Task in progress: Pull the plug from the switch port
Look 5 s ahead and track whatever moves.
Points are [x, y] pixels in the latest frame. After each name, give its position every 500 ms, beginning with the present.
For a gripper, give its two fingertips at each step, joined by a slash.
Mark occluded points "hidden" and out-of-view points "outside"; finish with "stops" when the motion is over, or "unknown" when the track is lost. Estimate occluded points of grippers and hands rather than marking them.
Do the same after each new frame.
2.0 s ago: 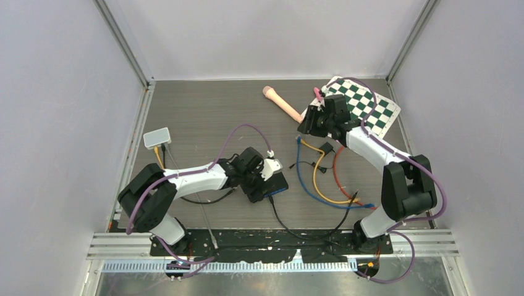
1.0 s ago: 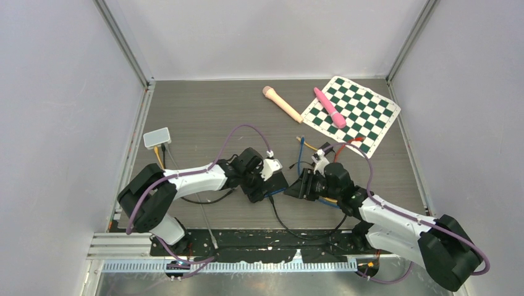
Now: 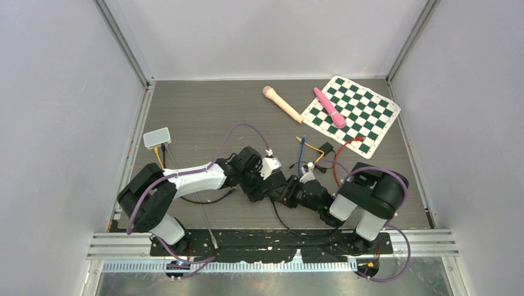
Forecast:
robot's right gripper: [267, 192]/[271, 195] [273, 193]/[276, 196] [270, 190]/[274, 193] [264, 196]/[268, 199] [267, 194]/[271, 197] [268, 192]/[272, 195] [268, 192]/[272, 195] [270, 193]/[272, 194] [269, 196]/[271, 197] [271, 198]/[273, 198] [273, 205]/[274, 205]

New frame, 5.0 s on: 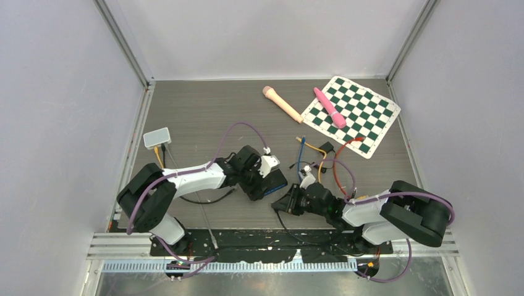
black network switch: [268, 182] [265, 182] [265, 182] [267, 182] [272, 182] [278, 184] [287, 182] [294, 180] stops
black ethernet cable: [315, 225] [320, 217] [326, 200] [325, 184] [323, 180] [324, 180] [327, 180] [331, 180] stops
blue ethernet cable: [323, 183] [323, 183] [323, 183] [322, 181] [322, 181] [323, 180] [328, 180] [335, 180] stops
robot's left gripper: [253, 183]/[262, 196] [251, 181]/[261, 194] [251, 181]/[260, 193] [252, 180]/[261, 193] [256, 181]/[263, 195] [264, 179]/[270, 193] [277, 174]/[280, 189] [284, 171]/[286, 190] [274, 159]/[280, 182] [210, 146]/[233, 153] [168, 155]/[192, 148]
robot's right gripper: [273, 205]/[274, 205] [280, 189]/[281, 189] [307, 158]/[309, 159] [315, 139]/[316, 140] [311, 133]/[321, 138] [319, 141]/[329, 146] [335, 138]/[348, 146] [341, 139]/[354, 148] [335, 145]/[348, 153] [293, 165]/[302, 167] [264, 176]/[270, 176]

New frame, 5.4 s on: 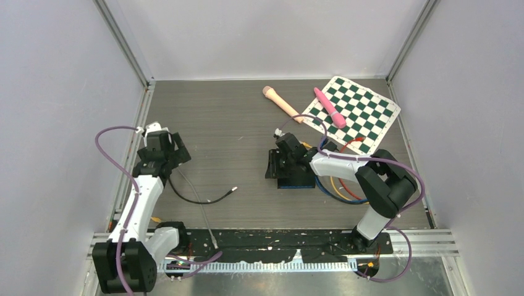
yellow ethernet cable: [150, 187] [150, 187] [150, 187] [150, 187] [150, 187] [150, 187] [150, 187] [153, 187] [168, 186] [188, 184] [190, 184]
black ethernet cable: [192, 184] [192, 184] [192, 184] [192, 184] [192, 184] [192, 184] [192, 184] [194, 183] [204, 176] [212, 166] [215, 163]
grey ethernet cable: [196, 195] [196, 195] [196, 195] [196, 195] [196, 195] [196, 195] [196, 195] [196, 194] [200, 192] [205, 188] [207, 187]
robot's left gripper: [160, 166]/[183, 154] [160, 173]/[181, 160] [153, 162]/[172, 147] [156, 166]/[172, 155] [162, 162]/[173, 155] [162, 168]/[173, 159] [145, 175]/[161, 160] [154, 182]/[169, 167] [183, 182]/[195, 170] [205, 180]/[217, 172] [201, 178]/[217, 170]
robot's right gripper: [266, 176]/[273, 176] [266, 175]/[274, 175] [264, 174]/[272, 174] [264, 172]/[272, 172] [264, 172]/[272, 172] [266, 173]/[274, 173] [267, 174]/[275, 174] [268, 175]/[275, 175] [267, 174]/[275, 175] [269, 177]/[276, 177] [251, 168]/[260, 166]

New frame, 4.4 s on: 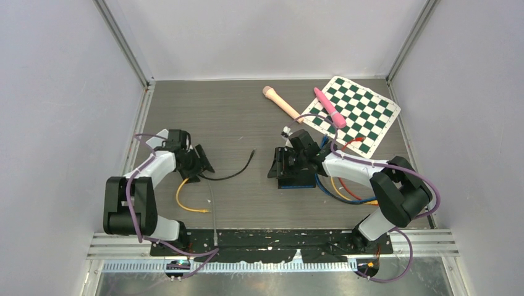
small white network switch: [159, 141] [161, 142] [162, 142] [163, 142] [168, 143] [198, 150] [211, 157] stops
yellow ethernet cable: [187, 184] [190, 184] [189, 183] [189, 183] [192, 185] [207, 197] [211, 202] stops
black ethernet cable: [210, 167] [215, 163] [215, 163] [214, 165] [217, 170] [240, 192] [251, 208] stops
grey ethernet cable: [205, 189] [207, 187] [208, 187] [208, 187] [210, 190] [225, 205] [229, 217] [229, 219] stops
robot's left gripper: [200, 180]/[213, 171] [204, 180]/[217, 173] [182, 177]/[204, 166] [163, 183]/[183, 168] [161, 186]/[181, 171] [164, 188]/[183, 173] [170, 183]/[189, 168] [173, 177]/[192, 164] [165, 180]/[185, 165] stops
robot's right gripper: [268, 176]/[276, 177] [262, 173]/[271, 172] [231, 174]/[239, 168] [220, 179]/[227, 170] [231, 184]/[234, 181] [248, 211]/[249, 210] [255, 232]/[256, 229] [240, 213]/[244, 208] [236, 228]/[238, 225] [233, 231]/[235, 229] [235, 234]/[237, 231]

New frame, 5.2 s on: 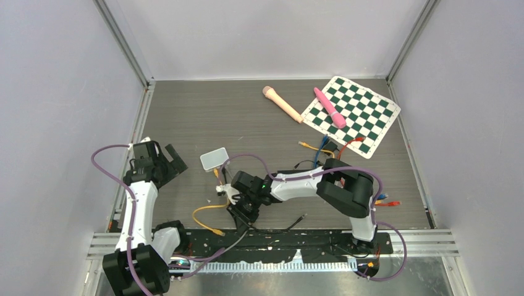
small white network switch: [215, 159] [219, 162] [219, 162] [219, 162] [222, 167] [226, 174] [227, 174] [227, 174] [227, 174] [230, 174] [234, 175]
yellow ethernet cable: [211, 204] [216, 205] [216, 205] [216, 205] [221, 210] [228, 217] stops
black ethernet cable: [255, 210] [262, 209] [262, 209] [263, 209] [268, 211] [277, 214] [278, 215] [278, 215] [278, 215] [278, 217] [278, 221]
grey ethernet cable: [233, 221] [246, 224] [248, 225] [248, 226] [252, 229] [258, 235] stops
robot's left gripper: [164, 182]/[184, 167] [166, 184]/[186, 170] [177, 182]/[195, 168] [170, 185]/[188, 170] [167, 188]/[186, 173] [172, 188]/[190, 173] [181, 182]/[198, 168] [199, 176]/[216, 166] [208, 177]/[223, 171] [216, 175]/[228, 171] [210, 174]/[229, 171]
robot's right gripper: [239, 234]/[241, 231] [253, 235]/[255, 232] [241, 204]/[245, 199] [209, 200]/[215, 189] [210, 214]/[213, 209] [229, 226]/[229, 225] [231, 208]/[234, 199] [244, 177]/[252, 177] [239, 171]/[246, 171] [239, 173]/[245, 173] [249, 178]/[257, 177]

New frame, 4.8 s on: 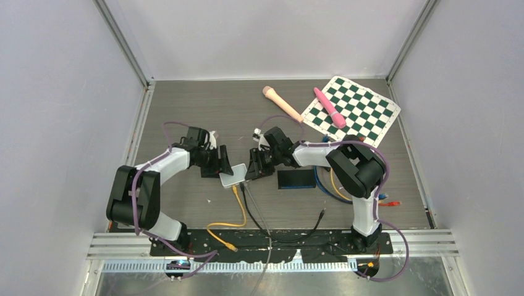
robot's left gripper: [219, 176]/[232, 173] [196, 157]/[219, 157] [194, 153]/[217, 160] [221, 163]/[231, 183] [219, 166]/[227, 185] [223, 169]/[230, 186] [226, 168]/[232, 183] [226, 168]/[232, 183] [225, 170]/[232, 186] [226, 172]/[233, 188] [227, 175]/[233, 189]
robot's right gripper: [246, 179]/[252, 178] [253, 174]/[261, 172] [251, 176]/[259, 174] [248, 179]/[255, 178] [246, 180]/[253, 180] [245, 183]/[251, 184] stops

